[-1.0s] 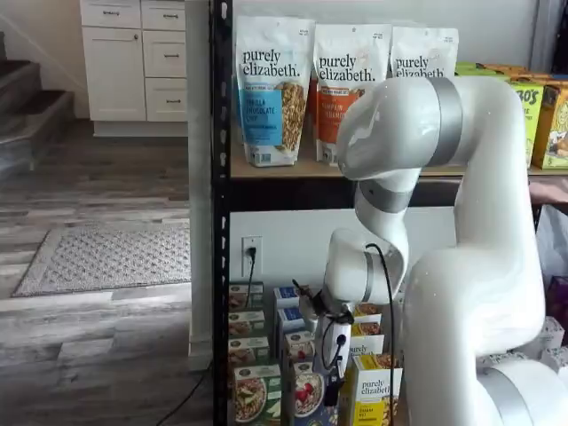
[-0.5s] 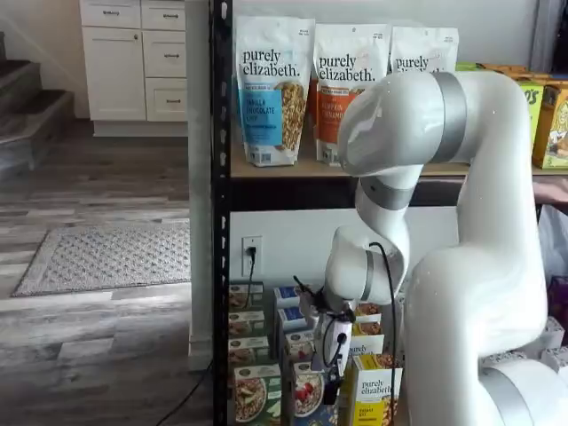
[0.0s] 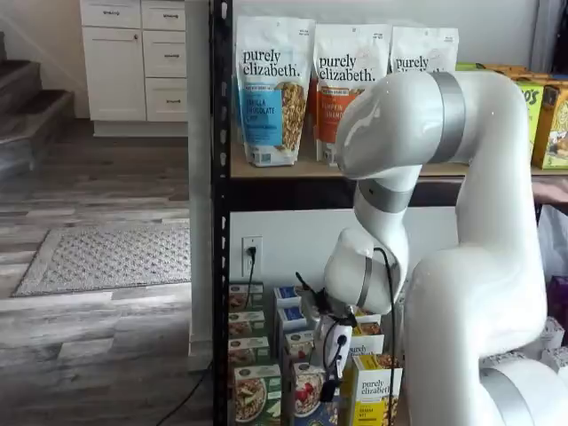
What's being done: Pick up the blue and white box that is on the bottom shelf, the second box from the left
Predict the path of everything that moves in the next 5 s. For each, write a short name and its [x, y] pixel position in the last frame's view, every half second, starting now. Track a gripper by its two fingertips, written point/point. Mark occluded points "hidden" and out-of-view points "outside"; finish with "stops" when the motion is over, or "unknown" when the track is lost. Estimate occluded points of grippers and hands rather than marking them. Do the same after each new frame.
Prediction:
robot gripper: [326, 402]/[321, 390] [327, 398]/[321, 386] [323, 394]/[318, 383] [320, 393]/[316, 383] [319, 391]/[315, 381] [318, 391]/[314, 381] [318, 390]/[314, 381] [318, 389]/[314, 380] [318, 390]/[315, 381] [318, 395]/[315, 384] [319, 400]/[315, 388]

